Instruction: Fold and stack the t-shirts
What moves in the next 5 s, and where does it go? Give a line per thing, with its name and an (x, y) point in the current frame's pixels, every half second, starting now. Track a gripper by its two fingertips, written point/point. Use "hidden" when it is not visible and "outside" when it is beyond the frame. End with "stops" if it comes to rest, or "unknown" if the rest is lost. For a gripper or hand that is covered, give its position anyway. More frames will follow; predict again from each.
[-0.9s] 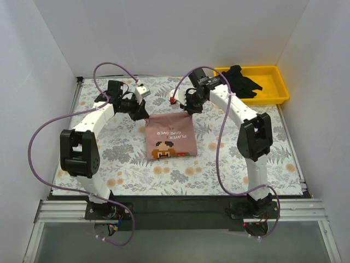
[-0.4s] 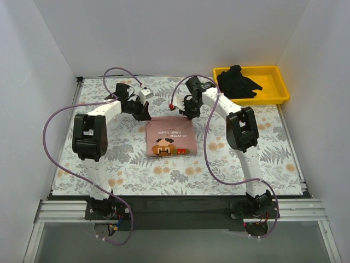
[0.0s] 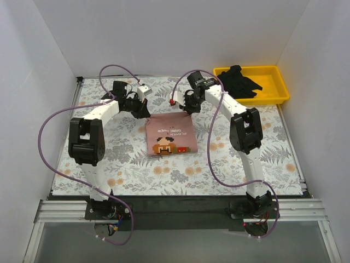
folded pink printed t-shirt: (171, 134) (170, 134) (169, 135) (169, 135) (169, 135) (170, 135) (178, 137) (201, 139) (225, 141) (253, 138) (262, 134)
robot's left gripper: (150, 115)/(150, 116) (147, 119)/(147, 120) (143, 120)/(145, 122) (142, 109)/(150, 109) (162, 144)/(165, 138) (159, 154)/(162, 146) (142, 127)/(149, 124) (125, 116)/(138, 114) (120, 107)/(135, 107) (121, 104)/(135, 104) (121, 104)/(135, 104)
robot's right gripper: (189, 113)/(189, 113) (186, 113)/(186, 113) (186, 117)/(187, 106) (182, 113)/(188, 100) (173, 136)/(177, 133) (181, 144)/(184, 146) (173, 126)/(183, 120) (165, 138)/(175, 128) (210, 145)/(221, 136) (248, 142)/(261, 134) (257, 137)/(269, 129)

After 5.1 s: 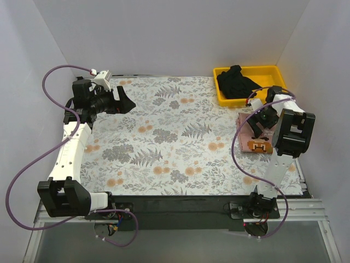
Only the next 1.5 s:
robot's left gripper: (121, 104)/(135, 104) (121, 103)/(135, 104) (120, 96)/(134, 95) (122, 130)/(136, 128)
robot's right gripper: (257, 137)/(269, 129) (262, 126)/(274, 117) (239, 96)/(253, 84) (214, 150)/(225, 141)

